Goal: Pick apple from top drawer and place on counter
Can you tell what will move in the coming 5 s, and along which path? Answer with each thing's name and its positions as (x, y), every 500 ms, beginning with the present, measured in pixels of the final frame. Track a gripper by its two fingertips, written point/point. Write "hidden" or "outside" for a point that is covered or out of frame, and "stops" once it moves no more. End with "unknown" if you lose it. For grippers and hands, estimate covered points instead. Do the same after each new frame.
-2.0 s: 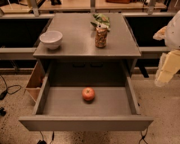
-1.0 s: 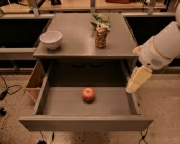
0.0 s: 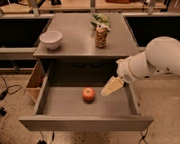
red apple: (88, 94) (88, 94) (88, 94) (88, 94) (88, 94) (88, 94) (88, 94) (88, 88) (87, 71) (77, 56) (74, 49)
robot gripper: (103, 94)/(117, 62) (96, 97)/(107, 67) (92, 101)/(100, 71) (88, 103)/(96, 75) (85, 106)/(92, 79) (82, 103)/(86, 85) (82, 100)/(85, 87) (82, 94)/(84, 81) (81, 78)/(84, 64) (72, 63)/(73, 48) (68, 56)/(69, 40)

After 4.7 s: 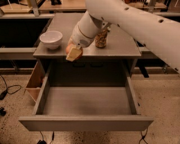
red apple: (74, 51) (74, 48) (72, 37) (69, 27) (69, 24) (68, 21) (69, 21) (70, 23) (71, 27) (70, 29) (70, 31)
robot gripper: (68, 58)/(69, 43) (68, 55)/(69, 39) (66, 43)/(67, 29) (63, 32)/(65, 19) (62, 29)/(65, 17) (62, 26)/(65, 15) (62, 24)/(66, 15) (63, 26)/(67, 17) (63, 29)/(67, 21) (63, 30)/(67, 23) (63, 32)/(67, 25)

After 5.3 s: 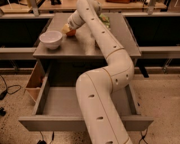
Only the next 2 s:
red apple: (70, 31) (67, 31) stops
robot gripper: (63, 32)/(67, 25) (59, 33)/(68, 21) (57, 32)/(70, 17) (60, 27)/(73, 12) (67, 21)/(80, 4)

